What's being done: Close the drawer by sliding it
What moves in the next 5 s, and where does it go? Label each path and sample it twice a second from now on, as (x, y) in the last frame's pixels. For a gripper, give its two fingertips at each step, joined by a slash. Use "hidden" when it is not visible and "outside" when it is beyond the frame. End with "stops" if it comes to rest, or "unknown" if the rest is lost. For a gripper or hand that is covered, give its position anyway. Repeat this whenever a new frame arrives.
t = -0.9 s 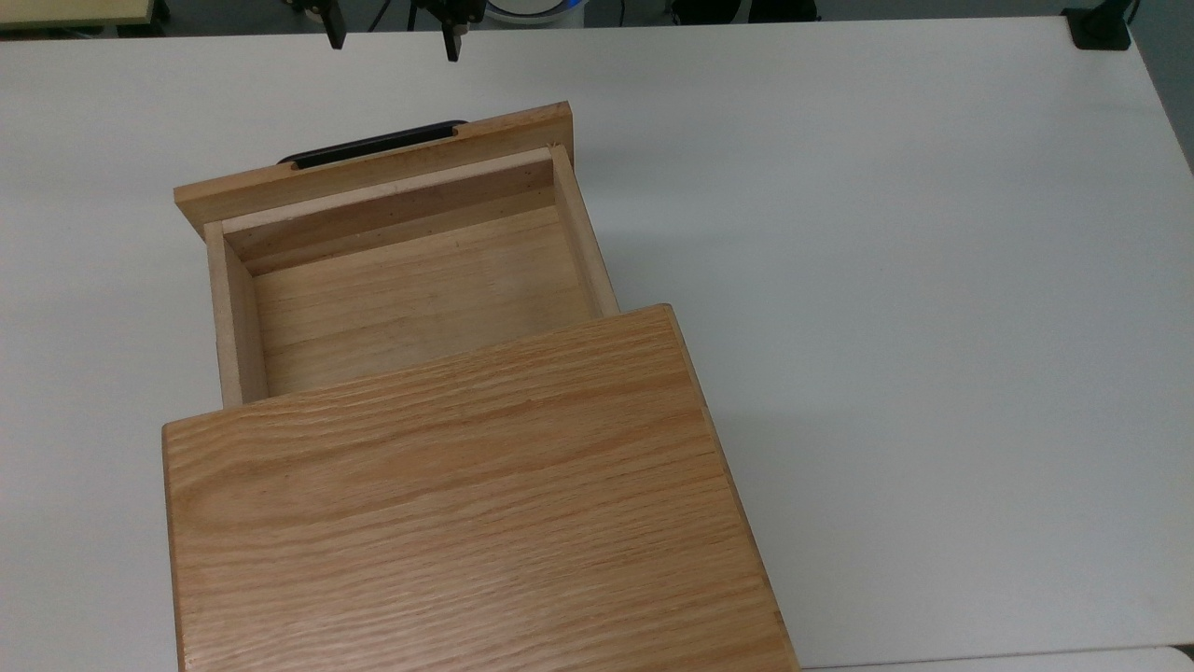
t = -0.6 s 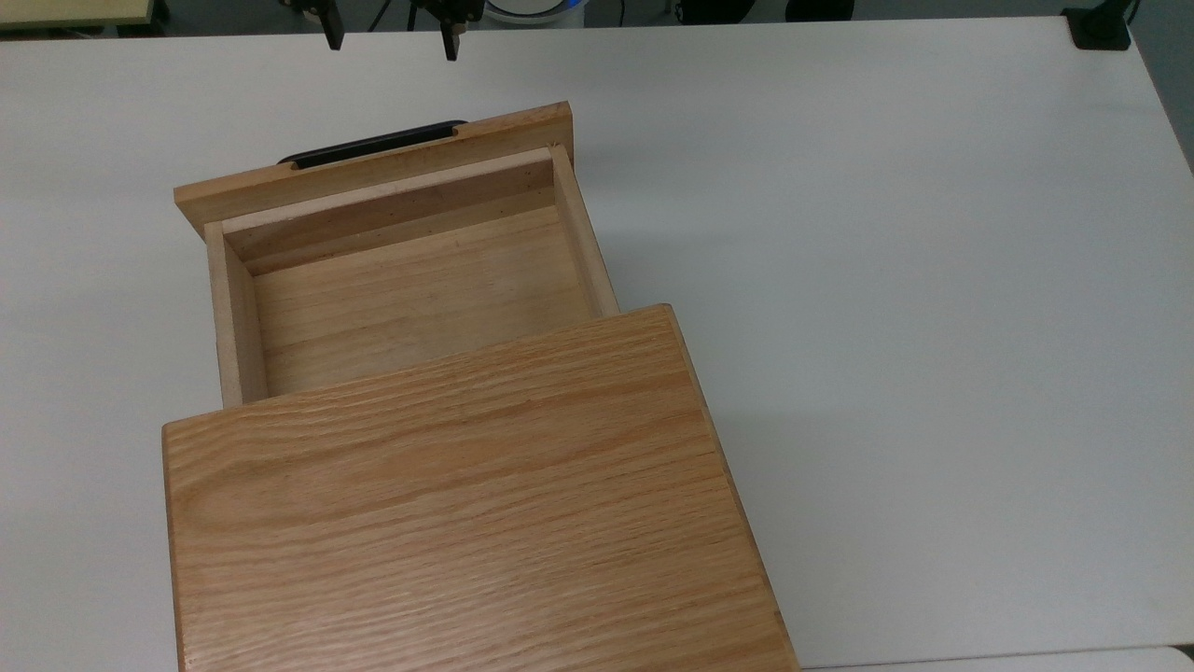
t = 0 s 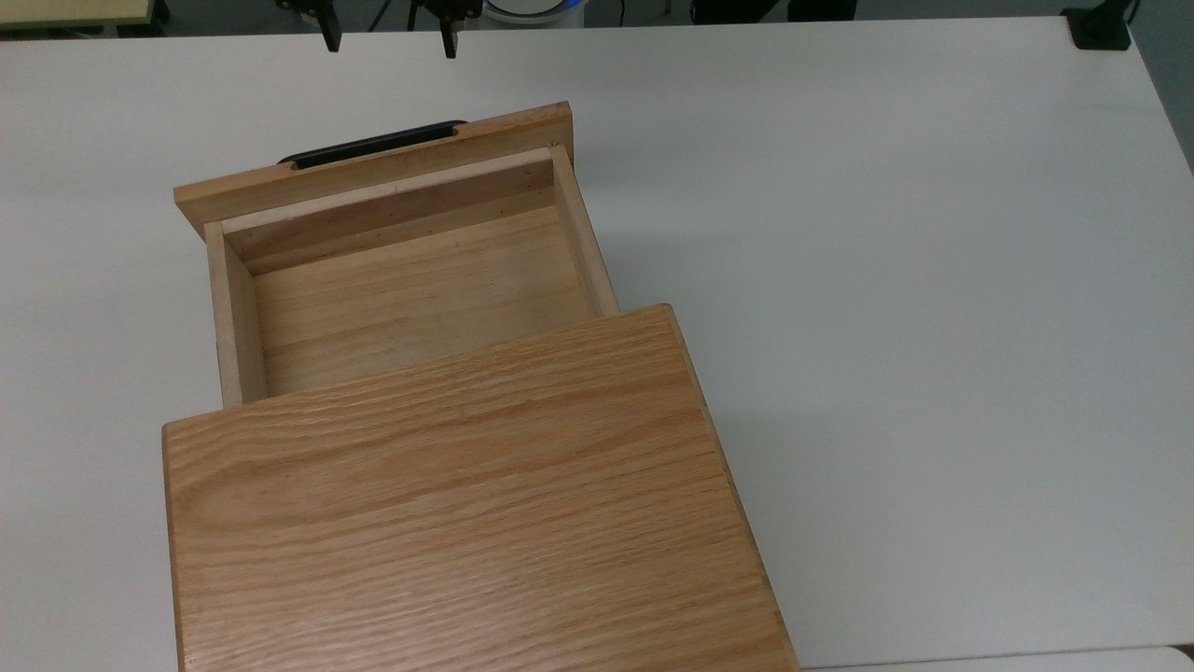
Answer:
wooden drawer with black handle: (410, 302) (410, 302) (410, 302) (413, 317) (427, 369) (447, 449) (463, 512) stops
gripper: (343, 49)/(449, 53) (317, 62)/(405, 47) (353, 122)/(381, 122) (353, 159)/(375, 160) (350, 210)/(373, 212) (355, 284)/(377, 287) (357, 349)/(376, 353) (343, 338)/(363, 343) (327, 166)/(349, 172) (351, 58)/(431, 76) (352, 26)/(456, 47)

